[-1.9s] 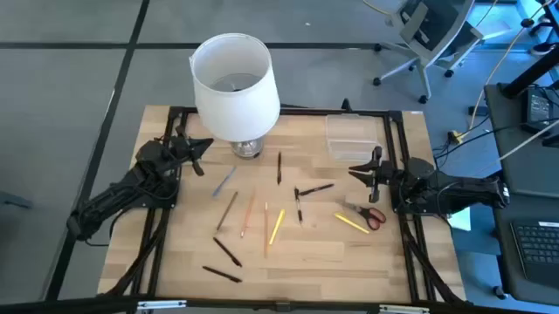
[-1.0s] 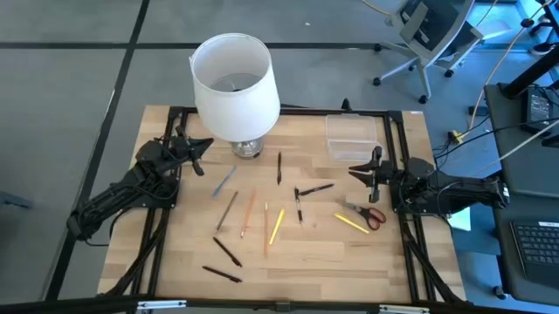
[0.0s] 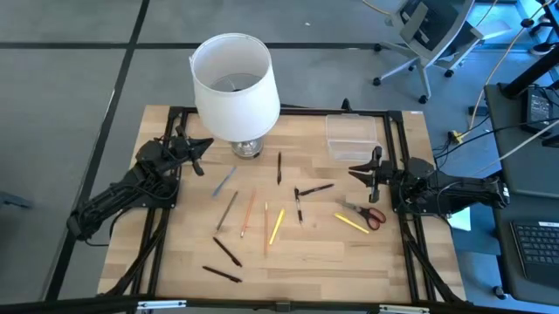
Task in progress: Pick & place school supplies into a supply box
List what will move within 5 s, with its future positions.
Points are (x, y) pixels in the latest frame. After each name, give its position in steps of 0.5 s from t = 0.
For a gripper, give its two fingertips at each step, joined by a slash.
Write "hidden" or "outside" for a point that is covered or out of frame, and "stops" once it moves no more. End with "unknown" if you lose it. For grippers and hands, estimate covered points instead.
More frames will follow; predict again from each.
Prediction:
robot's left gripper: (214, 140)/(214, 140) (214, 140)/(214, 140) (214, 140)/(214, 140) (214, 140)/(214, 140) (214, 140)/(214, 140) (214, 140)/(214, 140) (214, 140)/(214, 140) (214, 140)/(214, 140) (214, 140)/(214, 140) (214, 140)/(214, 140) (218, 160)/(218, 160)
robot's right gripper: (348, 172)/(349, 168) (348, 172)/(349, 168) (348, 172)/(349, 168) (348, 172)/(349, 168) (348, 172)/(349, 168) (348, 172)/(349, 168) (349, 174)/(349, 170) (349, 172)/(349, 169) (349, 167)/(350, 163) (349, 170)/(351, 158) (351, 164)/(355, 152)

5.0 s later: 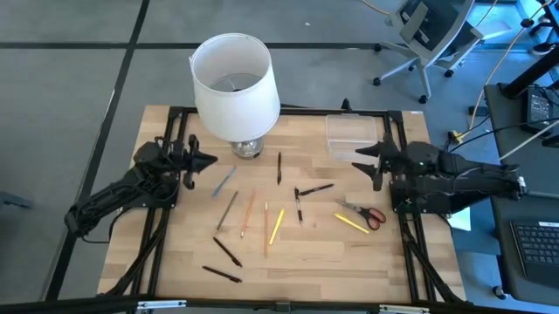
red-handled scissors: (364, 214) (364, 214) (364, 214) (363, 213) (363, 213) (362, 213) (362, 214) (351, 207) (341, 174) (344, 135) (356, 125)
robot's left gripper: (218, 160)/(218, 160) (222, 171)/(222, 172) (223, 167)/(223, 167) stops
robot's right gripper: (351, 164)/(355, 152) (357, 190)/(362, 182) (373, 213)/(379, 206) (371, 221)/(376, 214) (372, 224)/(377, 216) (373, 225)/(377, 217) (373, 222)/(375, 218) (366, 221)/(368, 217) (334, 180)/(337, 176) (351, 131)/(354, 127) (362, 128)/(364, 124)

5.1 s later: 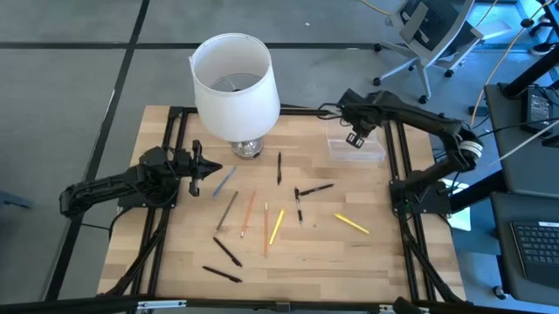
red-handled scissors: (358, 123) (359, 133) (361, 143) (361, 154) (358, 159) (354, 163) stops
robot's right gripper: (362, 130)/(365, 126) (367, 141)/(370, 137) (368, 148)/(371, 144) (374, 169)/(377, 166) (372, 180)/(375, 176) (362, 171)/(366, 165) (360, 169)/(364, 161) (354, 159)/(359, 152) (342, 192)/(345, 183) (344, 215)/(347, 206) (337, 224)/(340, 216)

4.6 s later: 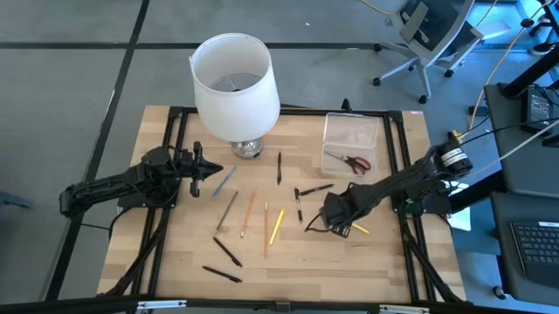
yellow pen: (352, 223) (352, 223) (351, 222) (351, 221) (352, 215) hidden (352, 168) (352, 167) (352, 167) hidden hidden
robot's right gripper: (342, 217)/(345, 208) (338, 225)/(340, 216) (336, 221)/(338, 212) (336, 219)/(337, 215) (339, 202)/(340, 199) (340, 157)/(341, 155) (335, 152)/(336, 151) (317, 179)/(317, 177) (308, 194)/(308, 186) (307, 196)/(306, 189) (308, 194)/(308, 192)

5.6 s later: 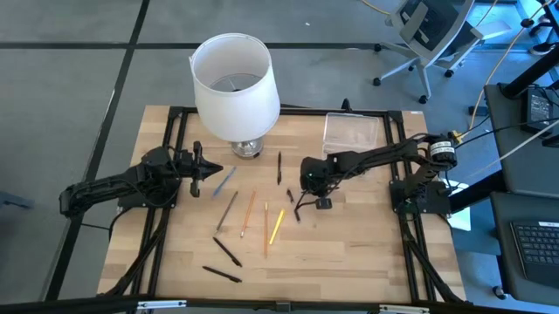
black pen: (321, 190) (323, 188) (340, 175) (351, 167) (352, 165) (353, 163) (353, 162) hidden hidden hidden hidden
robot's right gripper: (310, 193)/(309, 191) (309, 191)/(309, 189) (325, 173)/(325, 171) (338, 163)/(338, 161) (342, 166)/(343, 164) (340, 166)/(342, 159) (316, 178)/(316, 171) (306, 203)/(305, 200) (303, 200)/(303, 200) (299, 201)/(298, 199) (297, 204)/(297, 196)

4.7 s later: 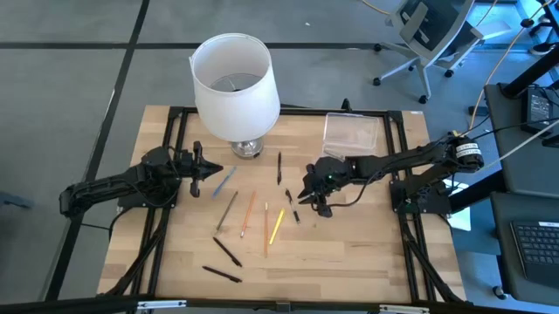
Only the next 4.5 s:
black and silver pen: (293, 207) (293, 207) (293, 207) (293, 207) (293, 207) (293, 207) (293, 209) (293, 209) (316, 191) (342, 173)
robot's right gripper: (299, 203)/(298, 198) (295, 202)/(295, 195) (305, 192)/(310, 185) (297, 211)/(302, 203) (295, 218)/(299, 211) (297, 218)/(300, 210) (301, 215)/(301, 212) (302, 214)/(302, 212) (323, 192)/(324, 191) (354, 166)/(354, 163)

